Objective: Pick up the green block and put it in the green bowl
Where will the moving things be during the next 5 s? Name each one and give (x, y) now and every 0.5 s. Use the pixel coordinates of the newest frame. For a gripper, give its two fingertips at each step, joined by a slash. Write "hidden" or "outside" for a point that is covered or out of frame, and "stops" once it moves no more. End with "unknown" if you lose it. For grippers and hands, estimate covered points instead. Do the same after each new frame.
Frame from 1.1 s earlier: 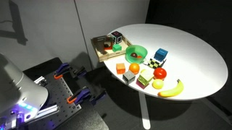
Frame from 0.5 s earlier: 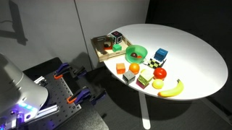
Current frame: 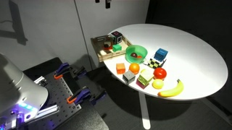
gripper: (107, 8)/(98, 3) (112, 16)/(103, 12) (112, 16)/(103, 12) (112, 27)/(103, 23) (115, 34)/(107, 29) (118, 37)/(110, 32) (119, 41)/(111, 36) (120, 44)/(112, 39) (122, 46)/(115, 42) (122, 48)/(115, 44) (121, 48)/(114, 44)

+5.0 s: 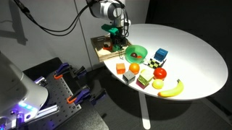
green block: (117, 48) (117, 48) (119, 44) (122, 41) (127, 40) (134, 44) (136, 48) (136, 52) (136, 56) stops
gripper: (121, 48)/(114, 44) (120, 49)/(115, 46) (122, 44)/(118, 42) (125, 39)/(121, 37) (130, 39)/(126, 37) (137, 44)/(132, 41) (143, 47)/(138, 44) (143, 50)/(138, 47) (144, 50)/(136, 45) (141, 42)/(134, 36) (136, 34)/(129, 28)

